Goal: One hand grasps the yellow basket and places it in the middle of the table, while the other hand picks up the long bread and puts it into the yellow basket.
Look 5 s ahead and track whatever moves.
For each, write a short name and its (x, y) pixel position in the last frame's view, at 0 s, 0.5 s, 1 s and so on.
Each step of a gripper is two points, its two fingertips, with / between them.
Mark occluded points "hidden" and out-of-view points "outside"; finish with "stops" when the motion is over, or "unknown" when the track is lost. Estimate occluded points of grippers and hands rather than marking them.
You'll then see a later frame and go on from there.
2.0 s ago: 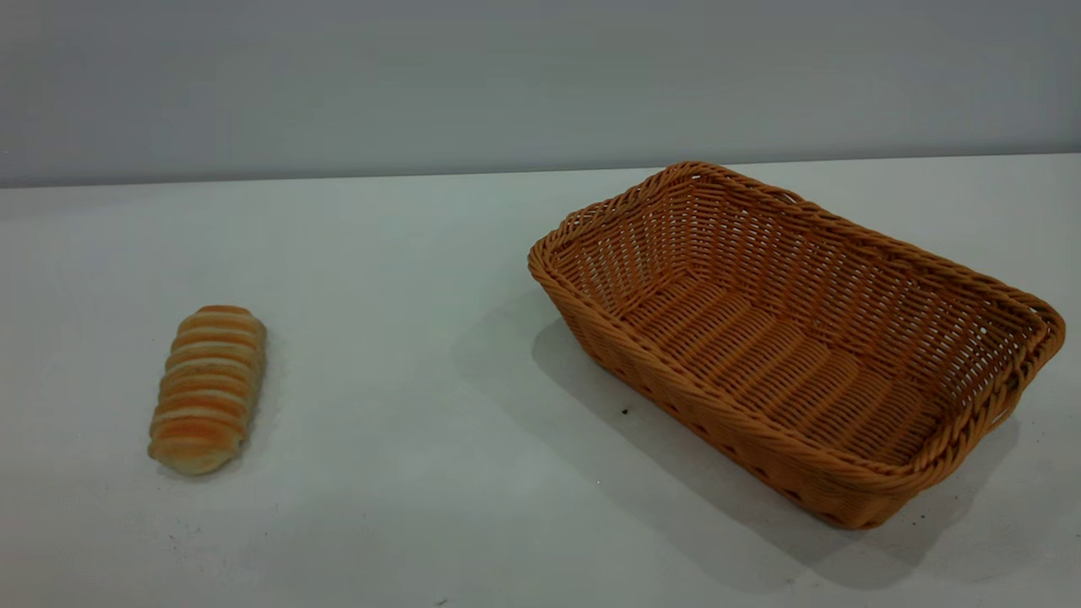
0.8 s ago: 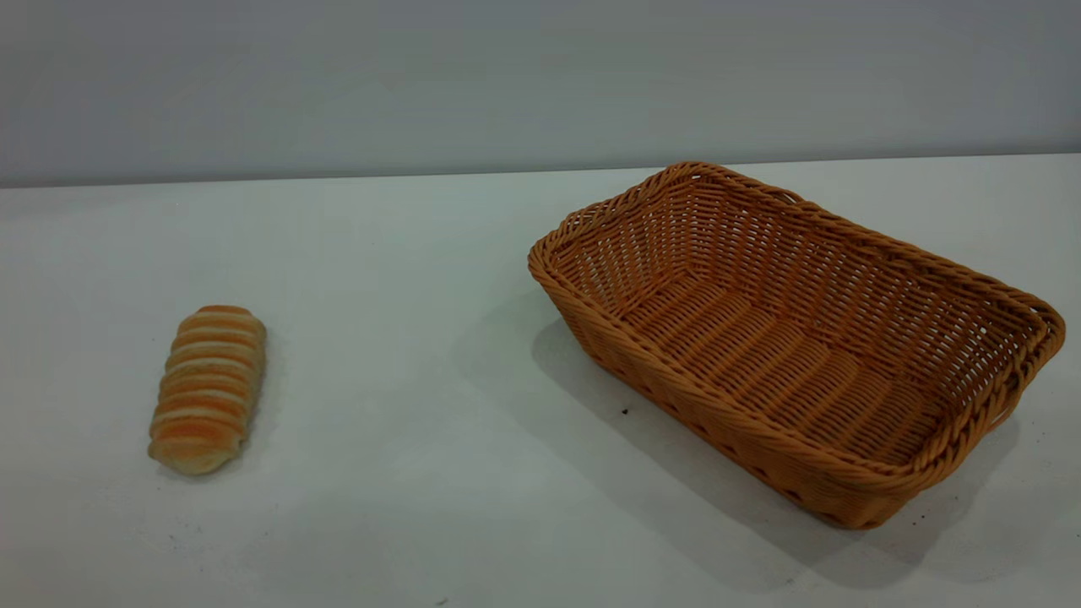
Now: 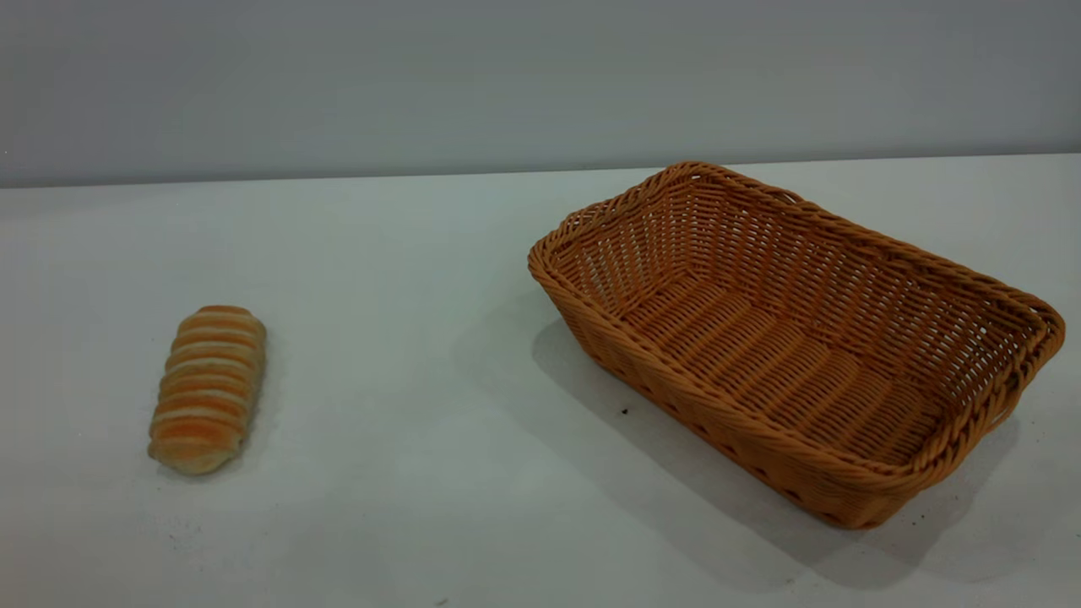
woven wicker basket: (794, 345) (794, 345) (794, 345) (794, 345) (794, 345) (794, 345) (721, 378) (590, 365) (528, 381) stops
robot's left gripper: outside outside outside outside outside outside outside outside outside outside/(55, 239) (82, 309)/(159, 304)
robot's right gripper: outside outside (1068, 189)/outside (988, 342)/outside (954, 372)/(1045, 397) (931, 439)/(1007, 461) (933, 419)/(940, 421) (762, 359)/(769, 360) (706, 350)/(745, 359) (706, 289)/(774, 281) (790, 234)/(863, 216)

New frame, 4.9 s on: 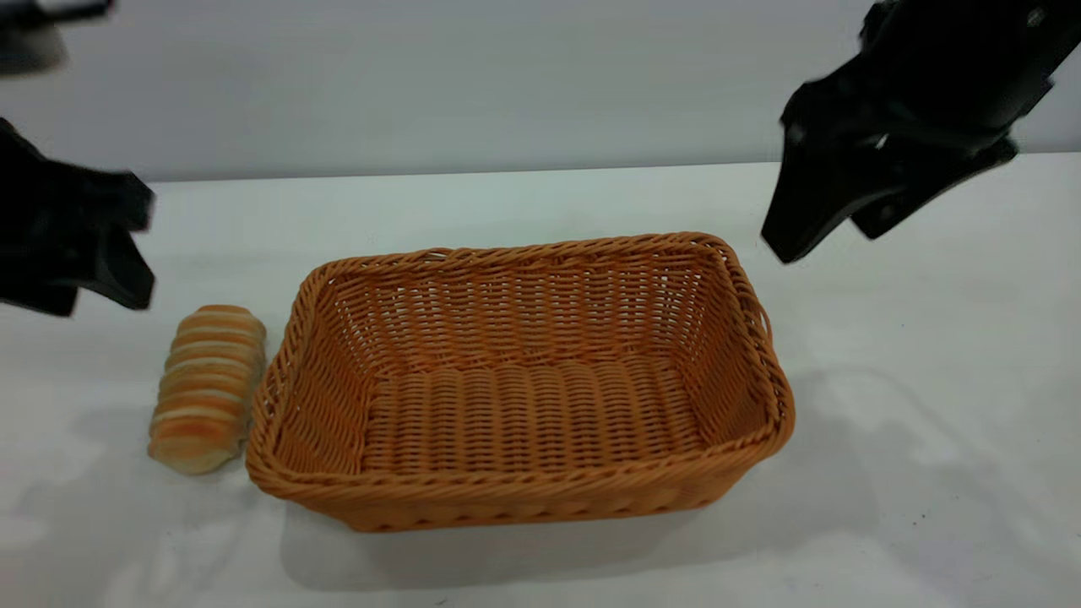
long ridged bread: (208, 388) (208, 388) (208, 390) (202, 384) (191, 345) (327, 260) (432, 304) (476, 383) (485, 405) stops
robot's left gripper: (64, 294)/(144, 289) (162, 336)/(229, 332) (200, 367)/(262, 364) (216, 387)/(242, 386) (172, 299)/(179, 299) (308, 195)/(316, 195) (454, 273)/(462, 274) (425, 290)/(501, 313) (279, 55)/(354, 91) outside outside
robot's right gripper: (781, 244)/(853, 226) (855, 141)/(932, 124) outside outside outside outside outside outside outside outside outside

